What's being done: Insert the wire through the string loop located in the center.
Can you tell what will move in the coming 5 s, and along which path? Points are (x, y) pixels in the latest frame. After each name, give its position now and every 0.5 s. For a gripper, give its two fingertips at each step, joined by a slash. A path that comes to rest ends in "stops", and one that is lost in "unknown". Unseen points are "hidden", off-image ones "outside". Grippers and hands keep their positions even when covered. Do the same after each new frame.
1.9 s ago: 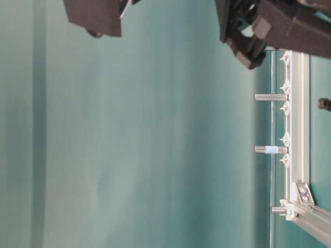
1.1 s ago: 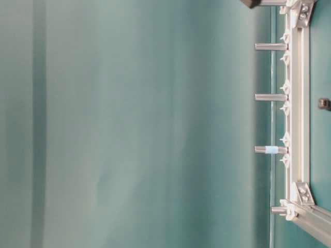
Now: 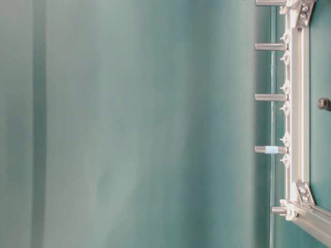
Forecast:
left gripper: outside outside outside outside outside outside outside outside (294, 191)/(299, 196) (317, 170)/(324, 177) (321, 154)/(330, 163)

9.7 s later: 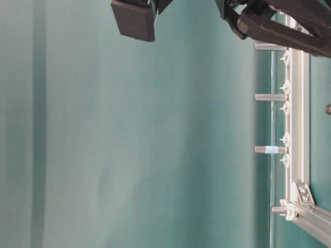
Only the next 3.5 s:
right gripper: outside outside outside outside outside outside (264, 31)/(276, 17) (251, 18)/(261, 4)

